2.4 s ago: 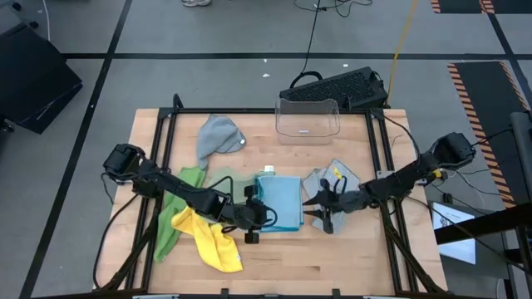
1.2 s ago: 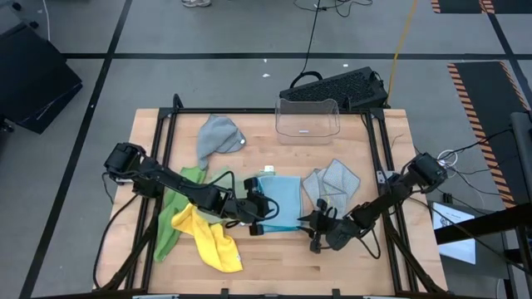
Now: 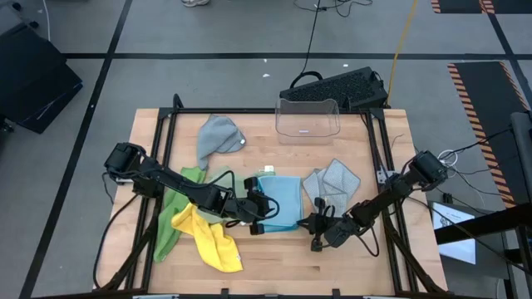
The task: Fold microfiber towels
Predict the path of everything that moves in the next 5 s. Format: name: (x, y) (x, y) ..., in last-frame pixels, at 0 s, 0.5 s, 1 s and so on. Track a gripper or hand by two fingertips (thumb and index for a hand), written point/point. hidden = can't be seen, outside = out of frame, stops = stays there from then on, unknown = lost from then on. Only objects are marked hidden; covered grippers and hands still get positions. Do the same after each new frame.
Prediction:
robot's left gripper: (273, 200)/(274, 209) (272, 205)/(273, 213) (270, 212)/(271, 221) (266, 212)/(267, 220) (262, 213)/(264, 227) (264, 218)/(265, 228) (260, 226)/(260, 228) (257, 218)/(257, 230) (258, 226)/(258, 226) (263, 216)/(263, 217) (264, 222)/(264, 222)
robot's right gripper: (297, 223)/(297, 222) (302, 225)/(302, 224) (300, 232)/(299, 224) (298, 226)/(298, 225) (298, 215)/(298, 215) (300, 218)/(300, 217) (301, 222)/(301, 222) (300, 225)/(300, 225) (299, 221)/(299, 221) (294, 211)/(294, 210) (290, 198)/(290, 198)

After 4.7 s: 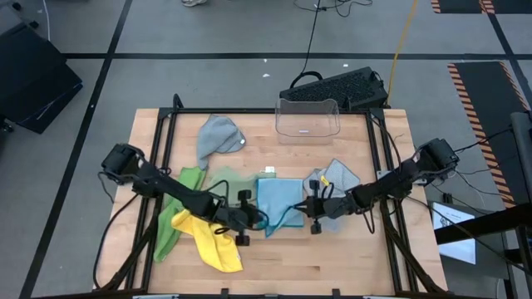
robot's left gripper: (263, 220)/(263, 220) (265, 221)/(265, 225) (267, 215)/(270, 231) (268, 212)/(274, 230) (262, 213)/(262, 214) (263, 176)/(263, 176) (264, 196)/(264, 196) (266, 209)/(266, 209) (270, 214)/(270, 215) (269, 217)/(269, 217) (270, 220)/(269, 230)
robot's right gripper: (292, 206)/(292, 205) (290, 196)/(290, 196) (289, 193)/(289, 193) (288, 192)/(288, 192) (288, 192)/(288, 192) (290, 172)/(290, 171) (289, 198)/(289, 198) (290, 196)/(290, 196) (294, 201)/(294, 201) (295, 203)/(295, 203) (296, 207)/(295, 201)

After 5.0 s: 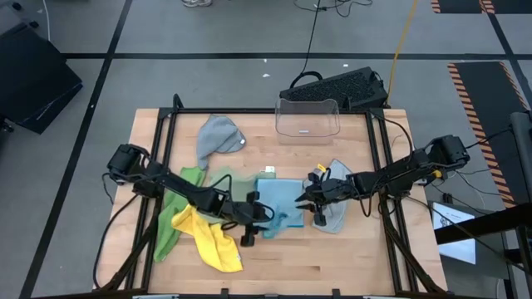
robot's left gripper: (270, 220)/(269, 230) (270, 209)/(271, 221) (251, 222)/(251, 228) (255, 220)/(256, 230) (259, 224)/(259, 224) (264, 223)/(264, 225) (255, 223)/(254, 235) (266, 174)/(268, 184) (257, 179)/(259, 188) (258, 180)/(260, 190) (260, 182)/(262, 192)
robot's right gripper: (296, 207)/(295, 201) (289, 218)/(289, 212) (291, 227)/(291, 226) (292, 226)/(292, 225) (291, 224)/(291, 223) (293, 218)/(293, 214) (294, 221)/(294, 217) (278, 224)/(277, 221) (273, 234)/(273, 234) (277, 237)/(276, 235) (291, 189)/(293, 181)

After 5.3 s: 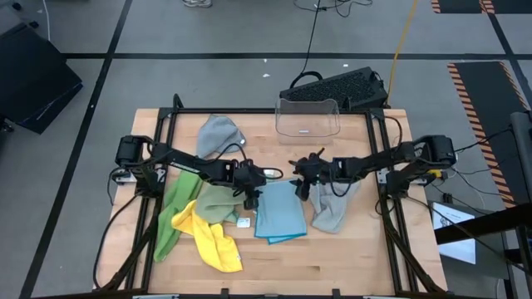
light blue towel: (280, 211) (280, 211) (280, 213) (279, 220) (279, 221) (284, 218) (285, 218) (281, 221) (277, 224) (278, 197) (281, 187)
robot's left gripper: (261, 183)/(262, 193) (260, 183)/(262, 193) (265, 180)/(267, 190) (285, 184)/(285, 194) (281, 187)/(280, 201) (275, 196)/(273, 203) (268, 189)/(268, 190) (265, 209)/(265, 209) (265, 238)/(265, 238) (269, 172)/(269, 173) (270, 205)/(270, 206)
robot's right gripper: (289, 182)/(293, 174) (288, 183)/(290, 174) (290, 186)/(290, 183) (290, 191)/(290, 191) (290, 194)/(290, 194) (294, 194)/(294, 194) (293, 186)/(293, 186) (295, 199)/(295, 199) (290, 229)/(290, 229) (291, 166)/(291, 166) (296, 195)/(296, 195)

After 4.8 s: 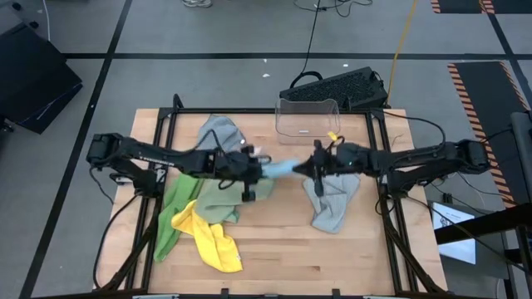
light blue towel: (280, 169) (282, 208) (281, 216) (279, 211) stops
robot's left gripper: (269, 177)/(269, 178) (271, 232)/(271, 232) (267, 225)/(267, 226) (269, 203)/(269, 204) (270, 195)/(271, 202) (279, 198)/(279, 209) (267, 200)/(268, 206) (271, 203)/(271, 211) (262, 216)/(261, 226) (259, 210)/(258, 220) (259, 212)/(259, 213)
robot's right gripper: (292, 171)/(292, 171) (298, 219)/(298, 218) (294, 220)/(294, 220) (295, 206)/(295, 205) (295, 198)/(296, 196) (292, 207)/(293, 200) (286, 210)/(287, 209) (286, 211)/(286, 209) (294, 223)/(294, 217) (294, 222)/(294, 215) (288, 227)/(289, 217)

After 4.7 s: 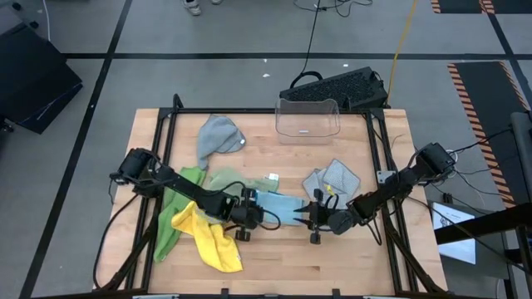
light blue towel: (278, 208) (279, 208) (279, 208) (281, 205) (285, 198) (288, 189) (290, 178) (294, 166) (296, 141) (298, 112) (299, 110)
hand on the left: outside outside outside outside outside outside outside outside outside (258, 297)/(254, 291) (261, 291)/(264, 280)
robot's left gripper: (259, 211)/(258, 217) (262, 212)/(262, 213) (261, 213)/(261, 213) (262, 213)/(261, 215) (278, 201)/(279, 217) (278, 186)/(280, 194) (284, 175)/(290, 190) (283, 169)/(287, 177) (281, 139)/(281, 139) (287, 111)/(287, 112) (288, 106)/(288, 108)
robot's right gripper: (293, 217)/(294, 211) (283, 229)/(285, 217) (285, 225)/(286, 215) (288, 216)/(288, 215) (293, 199)/(293, 198) (294, 183)/(294, 182) (295, 167)/(295, 167) (297, 161)/(297, 161) (307, 135)/(307, 134) (316, 108)/(316, 107) (317, 101)/(317, 100)

